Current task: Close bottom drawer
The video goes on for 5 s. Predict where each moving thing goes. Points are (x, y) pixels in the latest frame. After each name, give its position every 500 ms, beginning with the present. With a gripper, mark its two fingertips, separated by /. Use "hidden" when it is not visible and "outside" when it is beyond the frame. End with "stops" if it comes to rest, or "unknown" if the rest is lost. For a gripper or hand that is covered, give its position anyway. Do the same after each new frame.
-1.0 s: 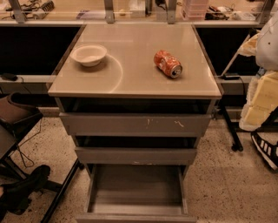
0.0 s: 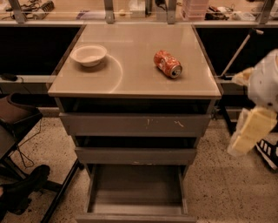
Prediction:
white robot gripper with yellow fingers: (233, 80)/(232, 152) (230, 121)/(221, 187) (224, 149)/(212, 209) (222, 154)/(209, 213) (202, 187)/(191, 220) (184, 215)/(176, 221) outside outside outside outside outside

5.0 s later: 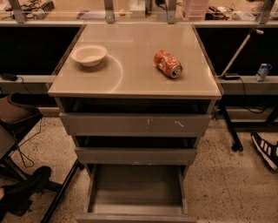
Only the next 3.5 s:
gray drawer: (136, 193) (136, 193) (136, 193) (136, 183) (137, 180) (137, 174) (137, 165) (136, 162)
white robot gripper with yellow fingers: outside outside outside (166, 221)/(149, 221) (166, 214)/(148, 221) (165, 202)/(147, 218) (164, 187)/(146, 204) (163, 178)/(144, 193)

